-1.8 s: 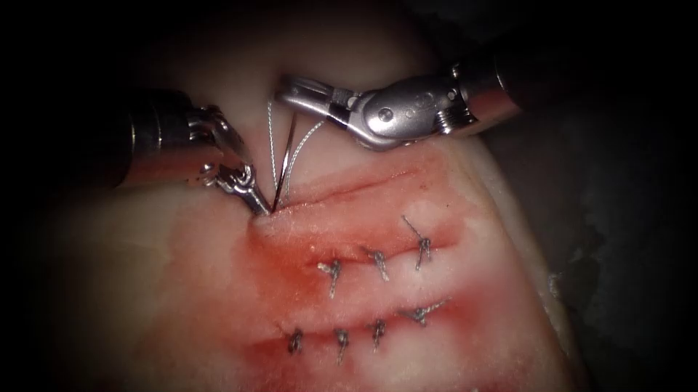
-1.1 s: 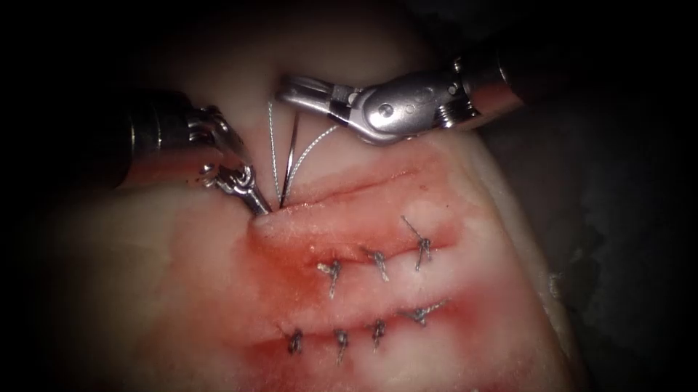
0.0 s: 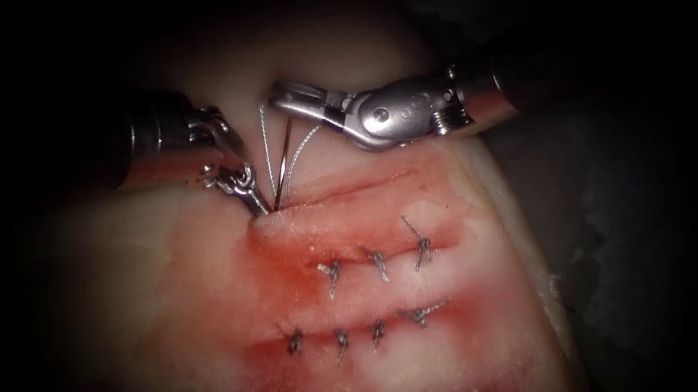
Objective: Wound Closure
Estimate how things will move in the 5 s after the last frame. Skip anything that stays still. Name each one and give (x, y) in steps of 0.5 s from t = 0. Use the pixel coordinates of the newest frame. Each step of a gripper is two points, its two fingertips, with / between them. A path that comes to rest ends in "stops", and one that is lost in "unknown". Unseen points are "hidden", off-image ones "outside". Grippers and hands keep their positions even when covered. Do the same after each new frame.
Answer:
curved suture needle: (282, 166) (282, 167) (284, 168) (284, 168) (287, 167) (290, 165) (297, 162) (306, 160) stops
braided suture thread: (302, 144) (301, 145) (302, 145) (303, 143) (309, 136) (313, 132) (315, 129) (316, 127) (318, 126) stops
left gripper: (262, 220)/(270, 215) (262, 220)/(270, 215) (262, 221)/(270, 216) (262, 221)/(270, 216) (261, 222)/(269, 217) (260, 221)/(269, 216) (256, 214)/(267, 200) (251, 203)/(264, 174) (253, 203)/(268, 164) (265, 221)/(285, 175) (278, 238)/(301, 186)
right gripper: (269, 99)/(274, 87) (268, 103)/(273, 90) (272, 105)/(276, 92) (274, 106)/(279, 93) (280, 103)/(285, 91) (284, 103)/(289, 91) (293, 104)/(298, 93) (304, 108)/(309, 97) (309, 113)/(314, 102) (304, 120)/(310, 110) (300, 127)/(305, 118)

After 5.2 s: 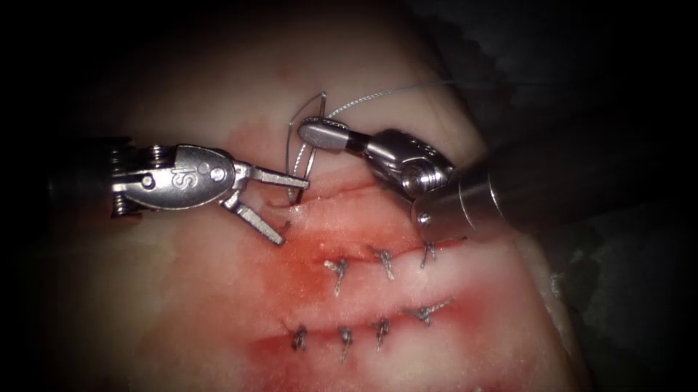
curved suture needle: (309, 162) (307, 169) (300, 163) (271, 105) (256, 69) (250, 47) (243, 26) hidden hidden hidden hidden
braided suture thread: (322, 122) (319, 124) (316, 126) (312, 129) (305, 135) (295, 143) (285, 151) (278, 149) (271, 144) (261, 142) (250, 145)
left gripper: (282, 243)/(308, 185) (287, 246)/(303, 212) (290, 219)/(297, 204) (285, 69)/(285, 60) outside outside outside outside outside outside outside
right gripper: (299, 131)/(304, 122) (297, 145)/(311, 122) (300, 150)/(323, 114) (321, 118)/(359, 75) (322, 113)/(357, 76) (311, 126)/(331, 102) (299, 139)/(305, 128) (306, 205)/(307, 197) (319, 285)/(316, 277) (321, 321)/(318, 312) (311, 266)/(313, 248)

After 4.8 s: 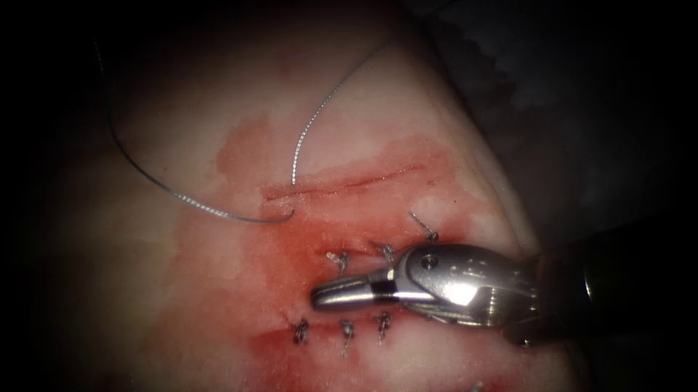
curved suture needle: hidden hidden hidden hidden hidden hidden (181, 28) (179, 97) (192, 207) (207, 286) (214, 292)
braided suture thread: (252, 142) (246, 150) (248, 155) (247, 147) (288, 152) (298, 172) (265, 204) (262, 229) (265, 234) (266, 224) (264, 229)
left gripper: outside outside outside outside outside outside outside (195, 78)/(195, 68) (214, 211)/(217, 199) (234, 300)/(241, 286) (241, 308)/(248, 294)
right gripper: (313, 304)/(312, 293) (309, 210)/(315, 182) (297, 228)/(301, 199) (285, 232)/(286, 218) (383, 231)/(384, 222) (503, 223)/(505, 215) (552, 178)/(559, 164) (446, 169)/(462, 141) (316, 228)/(335, 210) (301, 215)/(317, 230) (301, 206)/(325, 227)

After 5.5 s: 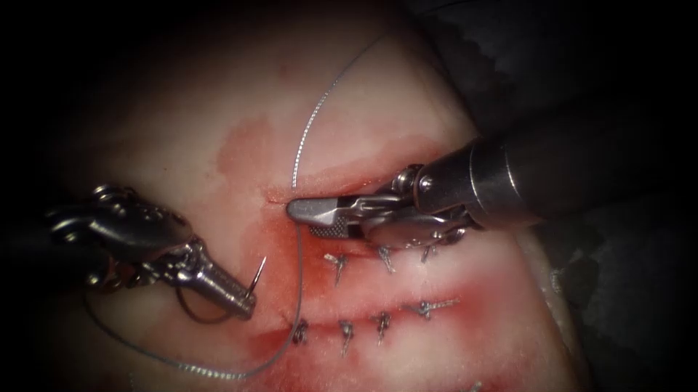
curved suture needle: (220, 298) (221, 300) (223, 299) (221, 279) (216, 265) (194, 302) (161, 356) hidden hidden hidden hidden
braided suture thread: (257, 240) (253, 239) (256, 243) (293, 249) (357, 221) (387, 214) (369, 236) (357, 242) (364, 242) (364, 242) (359, 250)
left gripper: (248, 316)/(254, 302) (248, 318)/(255, 305) (251, 316)/(257, 303) (252, 291)/(257, 278) (251, 272)/(256, 260) (222, 314)/(229, 303) (177, 378)/(188, 368) outside (157, 289)/(177, 254) (200, 264)/(214, 219) (203, 257)/(216, 212)
right gripper: (287, 208)/(312, 230) (283, 216)/(299, 233) (298, 226)/(309, 237) (397, 219)/(402, 227) outside outside outside (407, 196)/(443, 172) (314, 148)/(358, 154) (318, 188)/(364, 189) (300, 225)/(339, 221)

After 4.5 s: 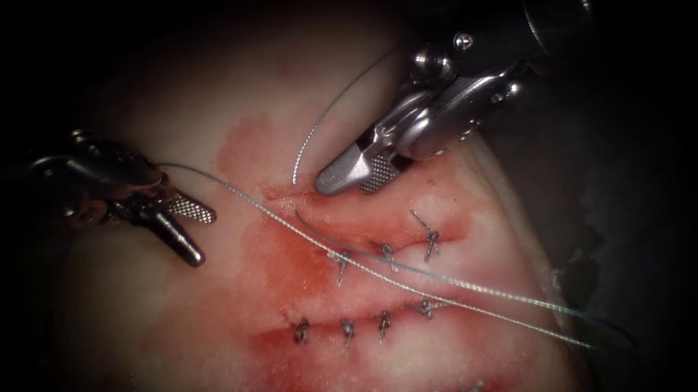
braided suture thread: (364, 242) (359, 250) (359, 252) (361, 253) (371, 251) (382, 242) (382, 228) stops
left gripper: (200, 264)/(214, 219) (203, 257)/(216, 212) (205, 259)/(217, 215) (209, 261)/(219, 218) (219, 260)/(227, 219) (225, 255)/(230, 216) (226, 254)/(231, 216) (226, 252)/(231, 215) (227, 253)/(232, 216) (230, 255)/(233, 218) (232, 257)/(235, 220)
right gripper: (318, 188)/(364, 189) (300, 225)/(339, 221) (299, 233)/(322, 233) (321, 238)/(330, 241) (450, 235)/(456, 242) (603, 247)/(607, 255) outside outside outside outside (298, 166)/(343, 162)

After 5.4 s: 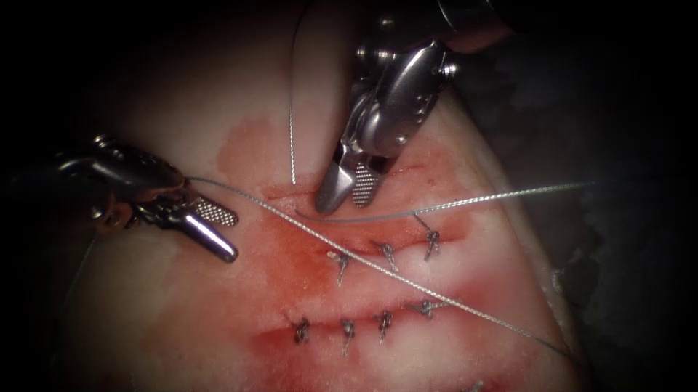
braided suture thread: (382, 229) (382, 229) (386, 237) (391, 244) (393, 242) (393, 233) (393, 224) stops
right gripper: (323, 211)/(360, 206) (297, 222)/(325, 218) (383, 228)/(398, 228) (507, 241)/(514, 246) (616, 257)/(622, 264) outside outside outside outside (146, 72)/(160, 73) (234, 124)/(258, 120)

